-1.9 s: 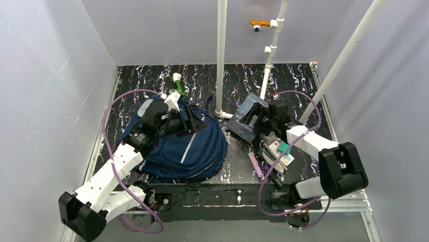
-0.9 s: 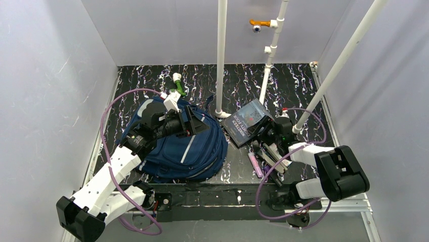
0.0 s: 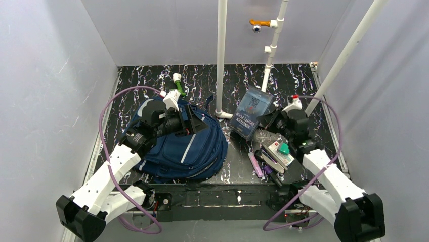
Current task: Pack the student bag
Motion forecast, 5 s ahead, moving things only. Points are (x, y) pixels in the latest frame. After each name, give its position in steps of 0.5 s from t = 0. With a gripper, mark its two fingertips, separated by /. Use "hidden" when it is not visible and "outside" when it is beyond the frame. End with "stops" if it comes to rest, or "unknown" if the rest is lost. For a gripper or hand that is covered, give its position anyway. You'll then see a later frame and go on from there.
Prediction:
dark blue paperback book: (251, 114) (239, 117) (226, 116) (203, 128) (191, 137) (208, 132) (210, 136) (210, 136) (208, 134) (204, 111) (199, 94)
left gripper: (207, 126)/(199, 118) (218, 115)/(214, 113) (218, 117)/(213, 114) (188, 124)/(188, 114) (170, 132)/(176, 117) (202, 128)/(195, 132) (202, 126)/(195, 131) (206, 129)/(198, 133) (204, 131)/(198, 133) (182, 126)/(188, 116) (166, 134)/(173, 120)
right gripper: (258, 118)/(261, 124) (252, 118)/(255, 121) (242, 116)/(245, 118) (219, 124)/(222, 126) (205, 129)/(208, 131) (219, 125)/(223, 127) (218, 129)/(222, 131) (219, 142)/(223, 144) (217, 148)/(221, 150) (216, 127)/(220, 129) (212, 110)/(217, 114)

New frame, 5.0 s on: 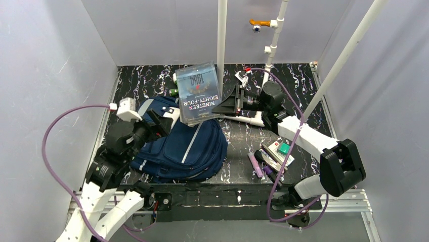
dark blue paperback book: (199, 94) (198, 92) (198, 91) (198, 87) (198, 81) (194, 100) (190, 119) (192, 130) (198, 132) stops
left gripper: (166, 134)/(173, 120) (169, 132)/(178, 115) (171, 130)/(182, 112) (170, 131)/(181, 114) (168, 131)/(180, 115) (167, 134)/(176, 118) (165, 136)/(173, 121) (174, 132)/(181, 121) (188, 127)/(196, 122) (187, 137)/(193, 132) (179, 146)/(183, 140)
right gripper: (212, 110)/(217, 114) (214, 109)/(218, 113) (216, 108)/(220, 111) (220, 104)/(225, 108) (218, 98)/(226, 105) (213, 113)/(219, 118) (207, 128)/(213, 131) (206, 138)/(211, 141) (211, 142)/(215, 144) (214, 138)/(219, 143) (214, 125)/(220, 138)

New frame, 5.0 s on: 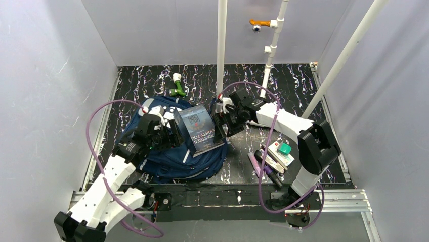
dark blue paperback book: (201, 130) (199, 130) (196, 132) (196, 132) (196, 131) (193, 131) (191, 131) (194, 127) (198, 123) stops
left gripper: (180, 146)/(184, 140) (176, 143)/(181, 138) (171, 144)/(175, 139) (167, 148)/(170, 143) (165, 150)/(167, 145) (167, 149)/(171, 143) (171, 146)/(175, 140) (179, 138)/(186, 131) (187, 130)/(196, 123) stops
right gripper: (214, 126)/(220, 138) (211, 123)/(219, 137) (201, 119)/(211, 133) (192, 125)/(194, 135) (185, 131)/(183, 139) (184, 129)/(184, 136) (186, 128)/(188, 134) (194, 129)/(197, 134) (202, 130)/(206, 133) stops

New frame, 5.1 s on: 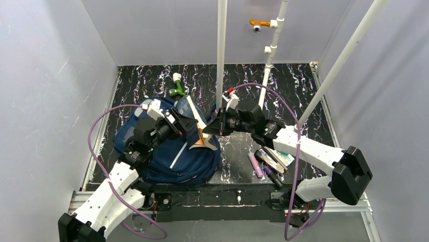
dark blue paperback book: (195, 122) (195, 124) (195, 125) (194, 125) (192, 124) (191, 125) (188, 128) (187, 130) (188, 129) (191, 126) (197, 118)
left gripper: (188, 131)/(198, 121) (185, 137)/(195, 127) (183, 144)/(193, 132) (181, 142)/(191, 132) (179, 139)/(188, 129) (181, 136)/(187, 129) (178, 141)/(185, 132) (177, 142)/(186, 131) (178, 138)/(186, 128) (179, 134)/(187, 124) (179, 130)/(188, 119)
right gripper: (202, 130)/(206, 134) (206, 128)/(210, 131) (209, 127)/(213, 130) (209, 127)/(213, 130) (209, 128)/(213, 131) (206, 130)/(210, 133) (199, 136)/(203, 138) (195, 140)/(200, 142) (199, 139)/(204, 142) (204, 136)/(209, 139) (209, 124)/(216, 130)

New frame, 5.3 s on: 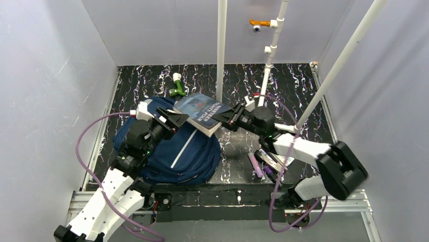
dark blue paperback book: (202, 113) (230, 119) (255, 124) (251, 125) (248, 127) (239, 127) (212, 126) (193, 130) (183, 134) (179, 135) (179, 136)
navy blue backpack: (168, 142) (168, 142) (169, 142) (171, 142) (174, 142) (176, 142) stops
left gripper: (178, 128)/(189, 116) (202, 140)/(204, 139) (221, 150)/(217, 157) (213, 144)/(211, 147) (205, 137)/(206, 137) (197, 130)/(201, 128) (188, 124)/(192, 121) (186, 123)/(189, 119) (184, 123)/(187, 119) (183, 120)/(187, 117) (199, 114)/(202, 111)
right gripper: (212, 116)/(221, 124) (238, 120)/(244, 127) (260, 123)/(264, 129) (258, 125)/(261, 130) (255, 126)/(259, 130) (246, 126)/(251, 131) (217, 123)/(224, 129) (194, 130)/(199, 136) (186, 130)/(189, 141) (201, 137)/(207, 154) (199, 159)/(207, 175)

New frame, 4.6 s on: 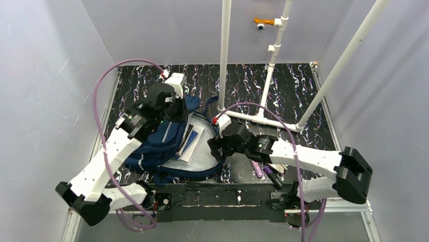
left gripper: (184, 118)/(188, 116) (200, 114)/(203, 111) (202, 114)/(206, 111) (203, 112)/(207, 110) (201, 113)/(204, 111) (197, 115)/(201, 113) (180, 133)/(186, 126) (164, 158)/(170, 149) (163, 167)/(170, 159) (164, 169)/(170, 162) (165, 171)/(170, 164)
right gripper: (209, 142)/(218, 160) (191, 165)/(198, 178) (171, 177)/(173, 185) (167, 175)/(169, 181) (165, 176)/(167, 182) (165, 176)/(167, 182) (174, 174)/(176, 179) (178, 168)/(181, 175) (179, 168)/(183, 175) stops

